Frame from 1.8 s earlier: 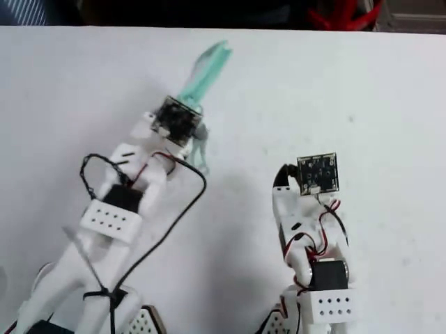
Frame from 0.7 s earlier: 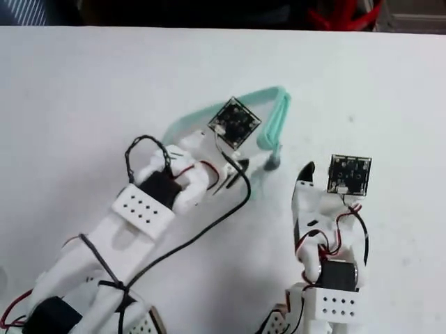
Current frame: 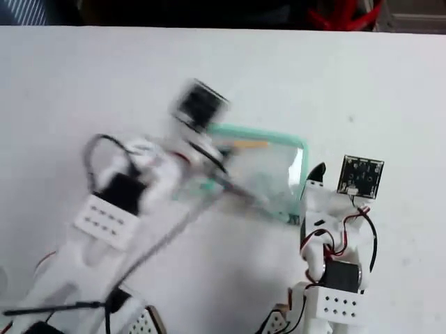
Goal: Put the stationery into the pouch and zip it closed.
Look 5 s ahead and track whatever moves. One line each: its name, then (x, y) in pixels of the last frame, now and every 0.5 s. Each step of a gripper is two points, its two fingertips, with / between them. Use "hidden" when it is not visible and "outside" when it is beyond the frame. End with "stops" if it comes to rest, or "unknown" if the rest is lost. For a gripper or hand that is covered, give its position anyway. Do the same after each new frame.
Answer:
clear pouch with teal trim: (235, 168) (235, 168) (235, 168) (235, 168) (222, 164) (218, 164) stops
left gripper: (206, 131)/(233, 150) (137, 138)/(152, 142) (144, 143)/(156, 146) (141, 143)/(151, 145) (141, 143)/(151, 145) (124, 129)/(137, 130) (61, 86)/(83, 84) (22, 98)/(54, 95) (62, 140)/(94, 139) (103, 174)/(131, 173) (118, 196)/(131, 197)
right gripper: (323, 162)/(346, 167) (326, 155)/(331, 156) (336, 145)/(341, 146) (318, 154)/(323, 156) (296, 152)/(302, 152) (309, 138)/(315, 139) (312, 120)/(318, 120) (297, 125)/(307, 124) (288, 157)/(311, 150) (288, 175)/(318, 167) (285, 202)/(299, 199)

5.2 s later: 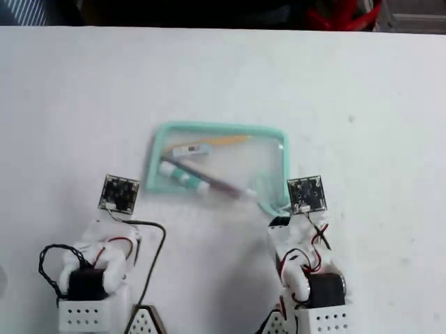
left gripper: (123, 205)/(130, 207) (113, 223)/(120, 224) (111, 226)/(118, 227) stops
right gripper: (284, 214)/(290, 213) (288, 228)/(295, 227) stops

